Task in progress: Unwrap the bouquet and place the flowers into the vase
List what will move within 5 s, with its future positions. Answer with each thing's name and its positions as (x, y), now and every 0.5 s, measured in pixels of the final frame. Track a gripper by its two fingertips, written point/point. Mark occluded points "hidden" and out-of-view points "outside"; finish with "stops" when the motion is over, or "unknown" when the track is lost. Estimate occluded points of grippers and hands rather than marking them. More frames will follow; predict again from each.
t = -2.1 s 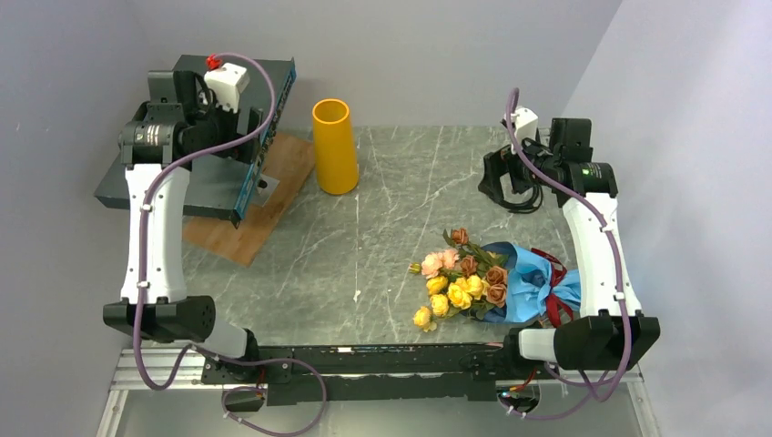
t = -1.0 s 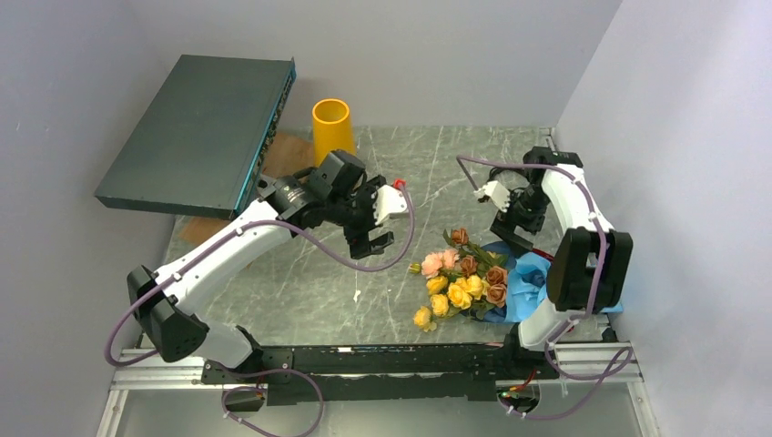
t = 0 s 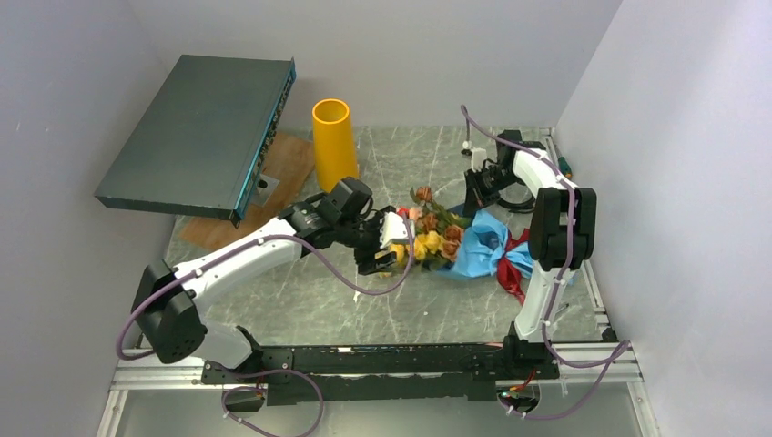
flower bouquet in blue wrapping paper: (470, 245) (468, 237) (468, 237) (463, 241) (449, 237) stops
red ribbon: (511, 263) (493, 264) (491, 266) (471, 274) (447, 268) (450, 266) (454, 265) (454, 264) (453, 264) (455, 264) (459, 262)
robot's left gripper: (391, 242)/(391, 270) (416, 251)/(417, 275) (421, 252)/(426, 271) (406, 215)/(415, 231) (391, 197)/(403, 213) (414, 267)/(418, 284) (430, 279)/(433, 289) (413, 254)/(421, 267) (424, 282)/(427, 295) (432, 266)/(438, 282) (437, 255)/(442, 264)
robot's right gripper: (464, 213)/(464, 213) (496, 189)/(515, 190) (510, 241)/(521, 240) (478, 258)/(487, 257) (466, 243)/(475, 243) (465, 263)/(474, 260) (470, 262)/(471, 262) stops

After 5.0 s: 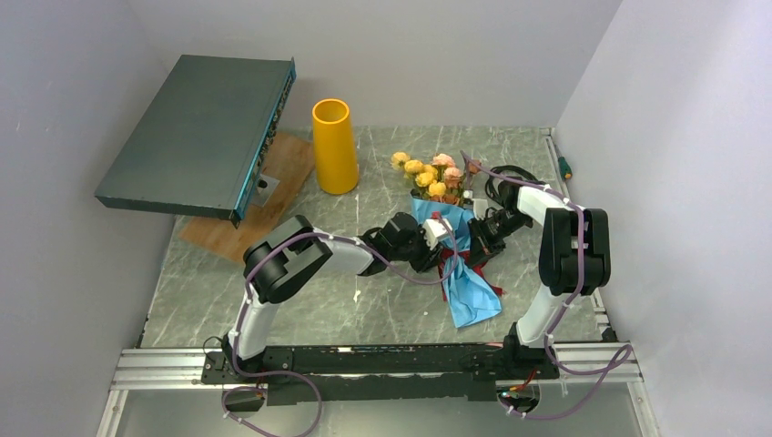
red ribbon: (460, 262) (461, 261) (459, 261) (456, 260) (450, 258) (441, 257) (437, 258) (437, 256) (438, 252) stops
robot's left gripper: (437, 256)/(441, 262) (432, 259)/(432, 259) (429, 259)/(429, 259) (408, 257)/(408, 257) (380, 251)/(380, 251) (357, 248)/(363, 255) (397, 241)/(403, 262) (399, 248)/(399, 248) (374, 247)/(374, 247) (351, 245)/(351, 245) (340, 246)/(340, 246)
robot's right gripper: (468, 266)/(469, 266) (471, 267)/(475, 266) (478, 267)/(478, 267) (491, 262)/(491, 262) (495, 263)/(495, 263) (495, 264)/(495, 264) (488, 267)/(488, 267) (493, 256)/(494, 256) (513, 251)/(513, 251) (531, 254)/(531, 254) (549, 255)/(549, 255)

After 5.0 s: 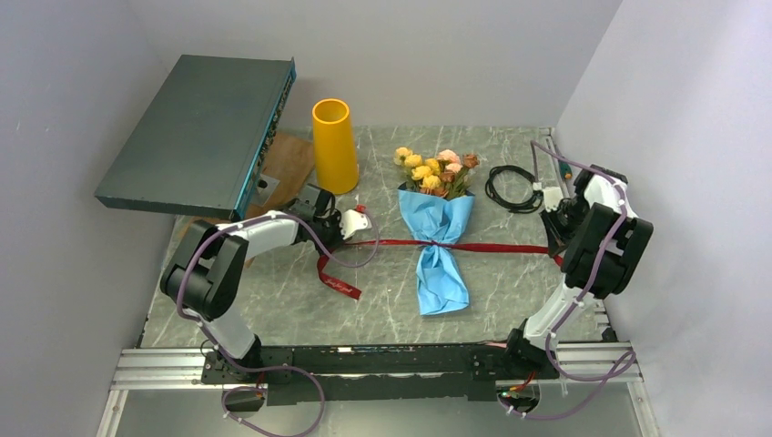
robot's left gripper: (338, 246)/(338, 246) (332, 249)/(332, 249) (362, 224)/(366, 243) (395, 231)/(397, 248) (400, 239)/(400, 240) (424, 231)/(424, 231) (409, 231)/(409, 231) (420, 236)/(419, 249) (450, 253)/(443, 269) (456, 249)/(448, 265) (447, 257)/(447, 257)
robot's right gripper: (551, 256)/(551, 256) (555, 253)/(565, 250) (499, 225)/(513, 220) (436, 214)/(441, 212) (424, 231)/(427, 230) (423, 236)/(423, 236) (421, 238)/(421, 238) stops

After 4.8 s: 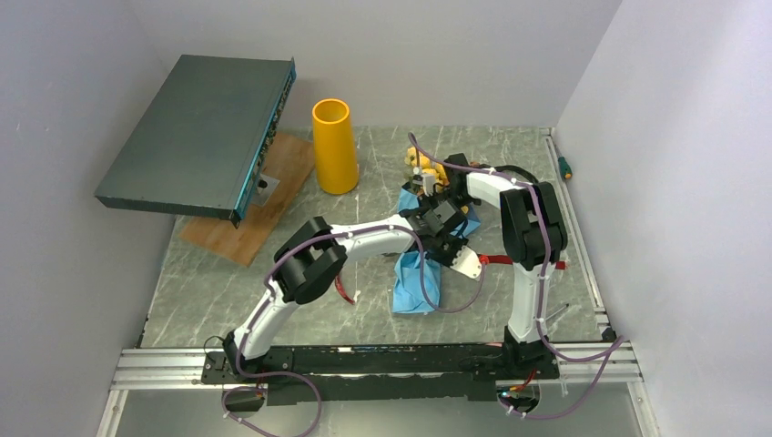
red ribbon: (437, 255) (423, 251) (419, 248) (411, 253) (410, 263) (408, 265) (408, 264) (408, 264) (408, 264) stops
robot's left gripper: (450, 256)/(450, 257) (445, 242)/(445, 242) (417, 228)/(417, 228) (397, 241)/(397, 241) (408, 272)/(408, 272) (403, 242)/(401, 251) (416, 238)/(415, 246) (421, 244)/(420, 250) (425, 245)/(425, 245) (433, 237)/(433, 237) (418, 218)/(419, 231)

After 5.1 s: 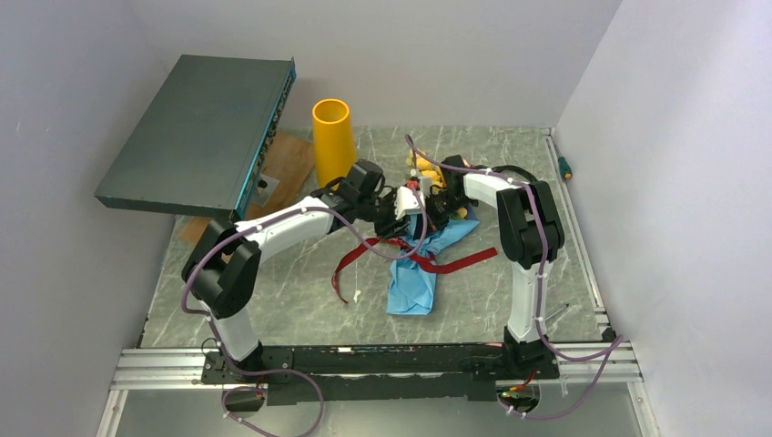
robot's left gripper: (408, 221)/(410, 234) (398, 235)/(399, 248) (405, 239)/(405, 251) (412, 242)/(412, 252) (412, 240)/(412, 251) (409, 250)/(409, 250) (392, 242)/(392, 242) (403, 234)/(404, 244) (411, 242)/(411, 242) (384, 221)/(384, 221) (408, 223)/(410, 237)
robot's right gripper: (414, 241)/(414, 241) (411, 241)/(416, 239) (411, 229)/(419, 225) (421, 254)/(428, 250) (419, 258)/(426, 256) (425, 263)/(426, 262) (442, 267)/(443, 267) (436, 257)/(442, 254) (431, 262)/(435, 261) (447, 276)/(450, 274) (441, 258)/(445, 257)

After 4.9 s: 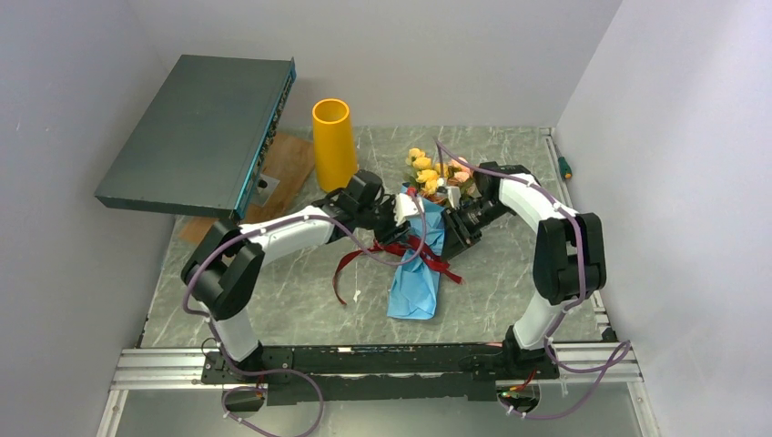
red ribbon: (397, 257) (398, 256) (396, 254) (397, 245) (389, 258) (393, 276) (394, 272) (398, 263) (402, 255) (411, 240) (410, 232)
robot's left gripper: (405, 225)/(408, 238) (411, 235)/(412, 246) (409, 232)/(409, 232) (396, 195)/(396, 195) (375, 261)/(375, 261) (369, 303)/(369, 303) (372, 302)/(372, 302) (369, 295)/(369, 295) (368, 283)/(368, 283) (360, 237)/(360, 237) (400, 191)/(409, 215)
robot's right gripper: (442, 259)/(446, 257) (443, 254)/(448, 253) (446, 246)/(450, 245) (445, 240)/(450, 239) (420, 216)/(428, 213) (369, 243)/(376, 233) (354, 258)/(363, 243) (369, 252)/(369, 251) (402, 186)/(403, 185) (456, 169)/(456, 169) (467, 163)/(467, 163)

